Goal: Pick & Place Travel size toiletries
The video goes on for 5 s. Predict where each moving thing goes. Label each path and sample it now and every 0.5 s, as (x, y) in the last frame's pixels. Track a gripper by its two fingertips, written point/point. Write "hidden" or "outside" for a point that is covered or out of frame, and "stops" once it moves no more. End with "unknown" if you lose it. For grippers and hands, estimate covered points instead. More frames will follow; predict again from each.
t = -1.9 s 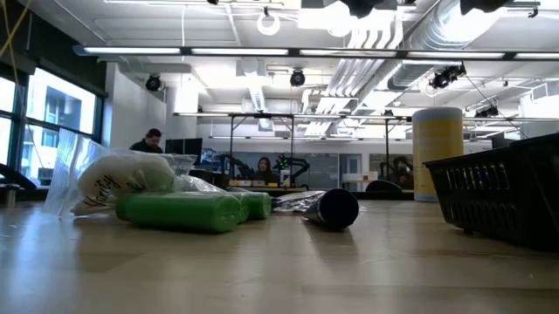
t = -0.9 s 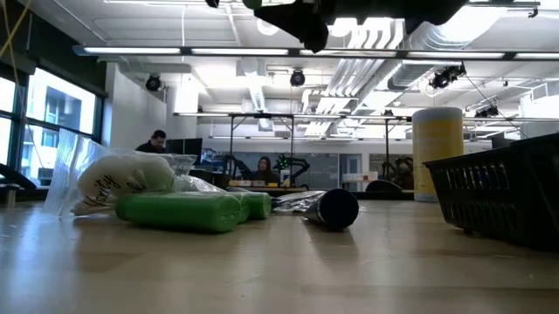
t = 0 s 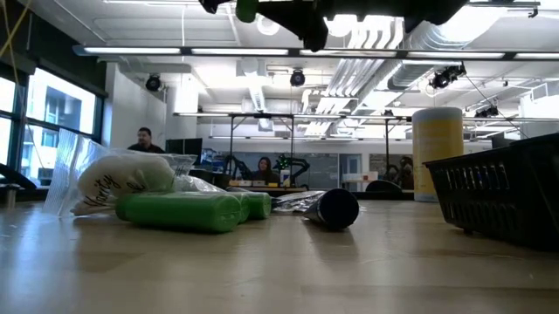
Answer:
robot's right gripper: outside/(255, 6) outside/(250, 12) outside/(238, 5) stops

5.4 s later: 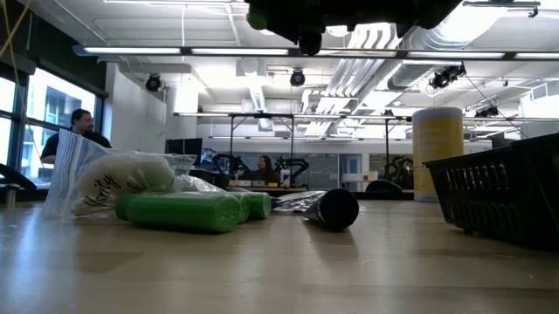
robot's left gripper: outside outside outside outside outside outside outside (227, 18)/(218, 6) (234, 56)/(231, 57) (232, 58)/(230, 59) (207, 55)/(202, 55)
robot's right gripper: outside/(250, 15) outside/(317, 4) outside outside outside outside outside outside (382, 39)/(381, 39) (347, 39)/(347, 39) (336, 42)/(336, 42)

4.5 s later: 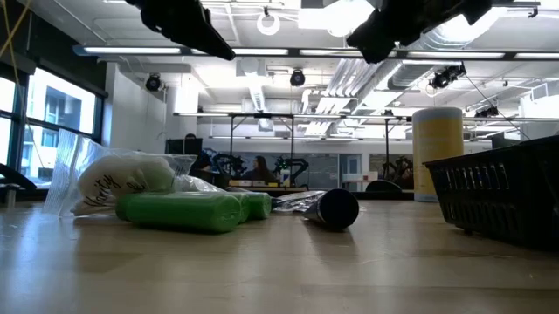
clear vanity kit packet: (119, 177) (119, 177) (119, 177) (119, 177) (119, 177) (119, 177) (119, 177) (119, 177) (118, 178) (114, 176) (129, 142)
robot's left gripper: (232, 58)/(230, 59) (207, 55)/(202, 55) (172, 22)/(172, 22) (139, 38)/(139, 38) (123, 71)/(115, 69) (128, 107)/(77, 105) (89, 137)/(17, 137) (129, 159)/(94, 181) (132, 166)/(104, 189) (123, 172)/(113, 180) (138, 102)/(136, 103)
robot's right gripper: (347, 39)/(347, 39) (336, 42)/(336, 42) stops

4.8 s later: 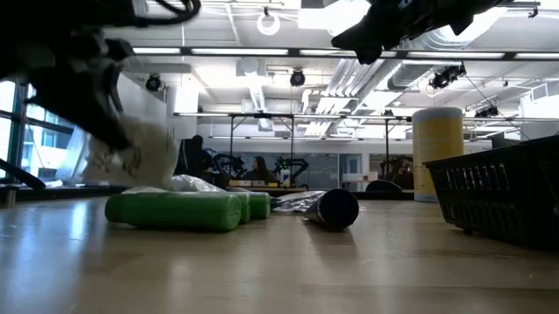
clear vanity kit packet: (121, 151) (142, 129) (164, 107) (174, 111) (168, 154) (172, 156) (179, 167) stops
robot's left gripper: (130, 140)/(128, 141) (154, 48)/(153, 48) (175, 68)/(175, 69) (172, 103)/(171, 104) (163, 150)/(162, 151) (167, 152)/(165, 154) (185, 129)/(178, 137) (197, 95)/(191, 101) (216, 76)/(214, 78) (202, 86)/(202, 87) (195, 77)/(194, 77)
robot's right gripper: (332, 42)/(332, 42) (332, 42)/(332, 42) (329, 52)/(329, 52) (330, 56)/(330, 56) (330, 56)/(330, 56) (330, 56)/(330, 56) (330, 56)/(330, 56) (330, 56)/(330, 56) (324, 53)/(324, 53) (317, 59)/(317, 59) (316, 45)/(316, 45)

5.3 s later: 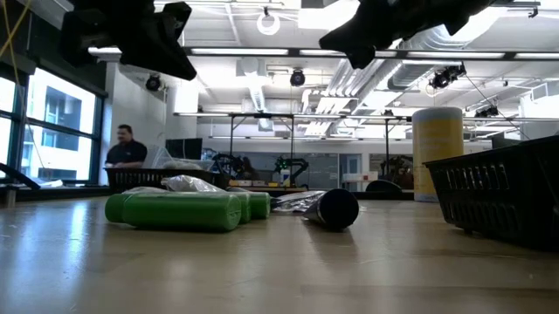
crinkled clear toiletry packet: (194, 191) (194, 191) (194, 191) (194, 191) (194, 191) (194, 191) (194, 191) (197, 188) (200, 184) (206, 172) (196, 119)
robot's left gripper: (194, 76)/(193, 77) (192, 78)/(192, 78) (206, 79)/(206, 79) (186, 115)/(185, 116) (179, 130)/(167, 138) (190, 133)/(155, 151) (205, 164)/(170, 188) (215, 175)/(188, 195) (206, 183)/(197, 189) (208, 165)/(204, 168) (220, 99)/(217, 101)
robot's right gripper: (320, 44)/(320, 44) (344, 65)/(344, 66) (374, 39)/(374, 39) (380, 28)/(380, 28) (378, 34)/(378, 34) (378, 36)/(378, 36) (378, 41)/(378, 41) (378, 46)/(378, 46) (378, 48)/(378, 48) stops

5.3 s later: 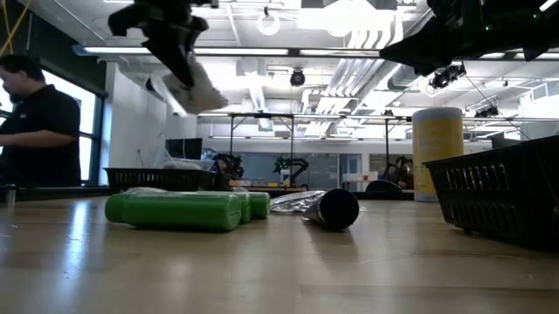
crinkled clear toiletry packet: (190, 87) (175, 118) (170, 151) (171, 159) (170, 162) stops
robot's left gripper: (193, 86)/(191, 86) (176, 113)/(175, 113) (162, 148)/(161, 148) (168, 157)/(168, 158) (167, 158)/(167, 158) (174, 152)/(172, 152) (194, 128)/(193, 128) (242, 98)/(241, 98) (267, 66)/(267, 66) (257, 72)/(257, 72) (240, 57)/(240, 57)

